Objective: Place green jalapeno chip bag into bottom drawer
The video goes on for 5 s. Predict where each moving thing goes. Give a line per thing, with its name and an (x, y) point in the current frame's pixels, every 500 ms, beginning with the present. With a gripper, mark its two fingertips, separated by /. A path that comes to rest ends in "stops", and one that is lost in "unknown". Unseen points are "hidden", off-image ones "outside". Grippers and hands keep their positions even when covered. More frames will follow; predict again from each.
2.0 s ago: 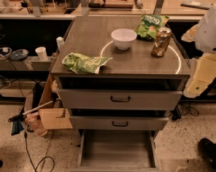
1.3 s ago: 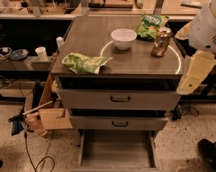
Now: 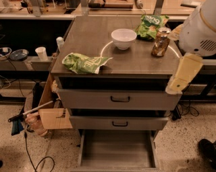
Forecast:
robot gripper: (171, 92)/(169, 37) (155, 89)/(155, 37) (139, 88)/(139, 39) (130, 88)/(129, 39) (123, 86)/(121, 38) (116, 84)/(113, 37) (107, 81)/(104, 37) (96, 86)/(93, 43) (90, 88)/(87, 47) (87, 89)/(84, 49) (84, 90)/(81, 51)

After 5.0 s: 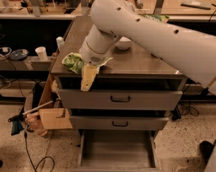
green jalapeno chip bag: (85, 63) (85, 63) (82, 65) (78, 66) (78, 67) (77, 67) (78, 69) (86, 72) (95, 75) (101, 85) (107, 96)
robot gripper: (84, 90)/(81, 51) (84, 88)/(80, 53) (82, 80)/(80, 60) (80, 74)/(80, 67) (80, 73)/(80, 69) (79, 71)/(79, 67) (78, 67)/(77, 63) (86, 69)/(85, 65) (96, 73)/(95, 69) (102, 82)/(101, 78) (108, 92)/(107, 88)

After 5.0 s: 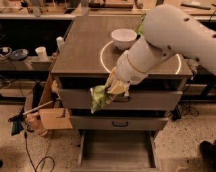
green jalapeno chip bag: (107, 96) (109, 104) (109, 112) (109, 116) (110, 123) (111, 128) (110, 132) (109, 134) (109, 136) (109, 137) (109, 138)
robot gripper: (108, 92)/(107, 88) (110, 100)/(109, 96) (109, 109)/(109, 104) (109, 113)/(109, 109) (110, 121)/(110, 117) (111, 127)/(111, 123) (110, 132)/(110, 129) (109, 134)/(110, 131) (109, 137)/(109, 134) (109, 139)/(109, 136) (109, 140)/(109, 137)

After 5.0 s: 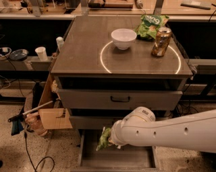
green jalapeno chip bag: (109, 138) (109, 141) (110, 143) (111, 145) (114, 147) (116, 148) (117, 150) (117, 152) (115, 156) (115, 158) (115, 160)
robot gripper: (109, 140)/(109, 137) (109, 143)/(110, 140) (110, 145)/(110, 142) (111, 147)/(111, 145) (114, 148)/(114, 146) (116, 150)/(116, 147) (117, 152)/(117, 149) (116, 154)/(116, 151) (115, 157)/(115, 155) (115, 159)/(115, 156) (114, 161)/(114, 158)

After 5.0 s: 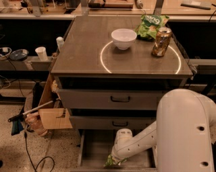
green jalapeno chip bag: (115, 160) (115, 159) (114, 156) (116, 155) (116, 155) (116, 155) (116, 155) (116, 155) (116, 155) (116, 159) (117, 160)
robot gripper: (114, 161)/(114, 158) (114, 160)/(114, 158) (113, 158)/(113, 155) (114, 156)/(114, 154) (115, 156)/(115, 154) (116, 156)/(116, 154) (116, 157)/(116, 154) (116, 157)/(116, 154) (116, 157)/(116, 154) (114, 160)/(116, 150) (113, 167)/(115, 143)

